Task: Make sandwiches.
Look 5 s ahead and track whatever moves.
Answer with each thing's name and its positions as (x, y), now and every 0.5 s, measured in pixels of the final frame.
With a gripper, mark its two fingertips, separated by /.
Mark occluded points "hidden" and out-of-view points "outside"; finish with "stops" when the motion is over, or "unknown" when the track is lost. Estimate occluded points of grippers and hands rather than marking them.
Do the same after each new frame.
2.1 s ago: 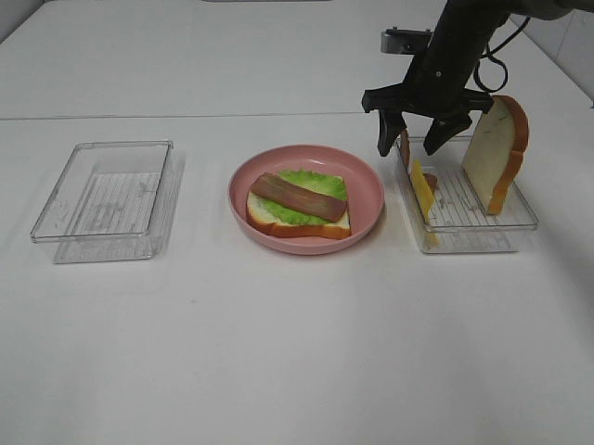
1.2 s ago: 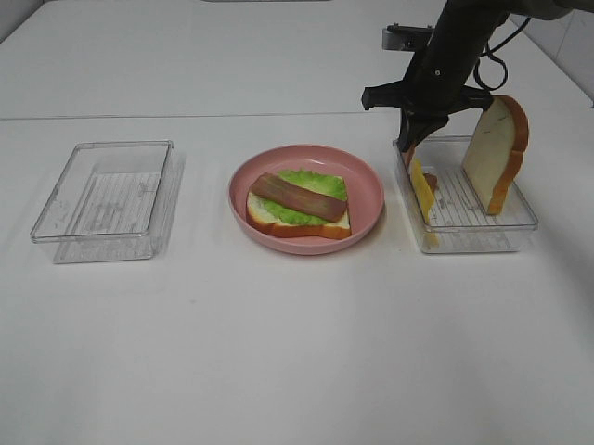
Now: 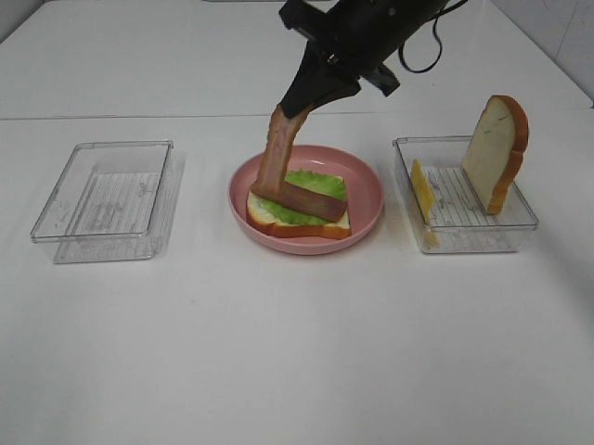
bacon strip: (278, 150) (266, 195) (282, 191) (293, 193) (296, 197) stops
yellow cheese slice: (422, 189) (422, 189) (422, 189) (422, 189) (422, 189) (422, 189) (422, 189) (423, 189) (423, 190) (422, 179) (421, 169)
black robot gripper: (283, 110)/(289, 116) (272, 167)/(278, 173) (300, 162)/(305, 168) (305, 161)/(321, 164) (315, 150)/(378, 146) (366, 148)/(447, 142) (389, 176)/(470, 175) (391, 200)/(454, 200) (410, 202)/(434, 202) (413, 179)/(427, 180) (415, 157)/(420, 158)

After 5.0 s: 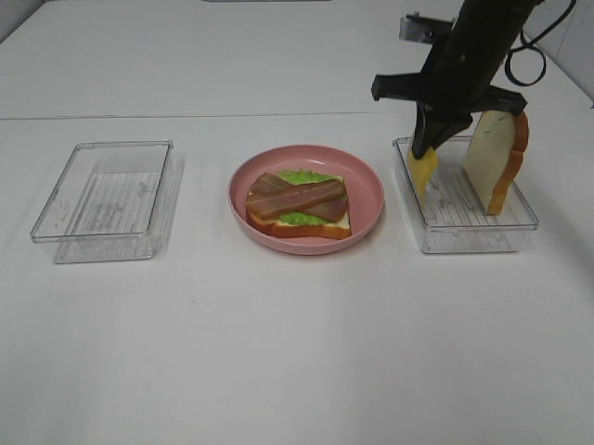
yellow cheese slice: (421, 169) (353, 164) (284, 160) (265, 179) (281, 190) (288, 193) stops
black robot gripper: (415, 157)/(420, 158) (348, 153)/(352, 156) (281, 149)/(285, 155) (268, 164)/(273, 170) (284, 174)/(308, 183) (288, 159)/(341, 171) (319, 98)/(383, 100) (370, 42)/(438, 36) (453, 51)/(524, 50) (485, 100)/(555, 104) (479, 130)/(534, 134)

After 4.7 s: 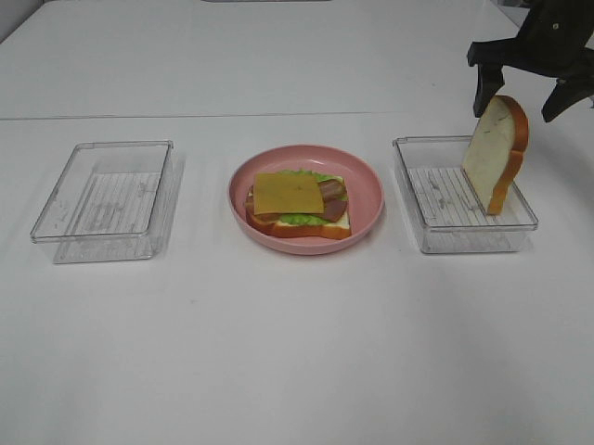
white bread slice: (496, 154) (496, 154) (504, 113) (512, 71) (487, 53) (411, 69) (335, 85) (294, 113) (280, 145) (284, 159) (289, 171)
black robot gripper: (477, 117)/(547, 121) (480, 139)/(526, 143) (494, 94)/(533, 97) (509, 48)/(540, 52) (488, 28)/(514, 33) (414, 46)/(440, 53) (340, 64)/(366, 73) (299, 94)/(324, 103) (285, 126)/(309, 135) (290, 141)/(314, 150) (294, 154)/(321, 164)

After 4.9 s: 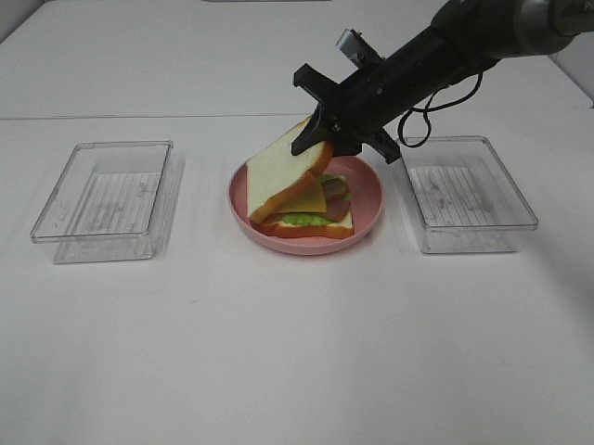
white bread slice: (288, 170) (292, 177) (296, 183) stops
black robot gripper: (293, 153)/(317, 161) (295, 158)/(333, 174) (304, 157)/(355, 177) (354, 130)/(418, 141) (448, 114)/(521, 115) (521, 135)/(580, 140) outside outside outside outside outside

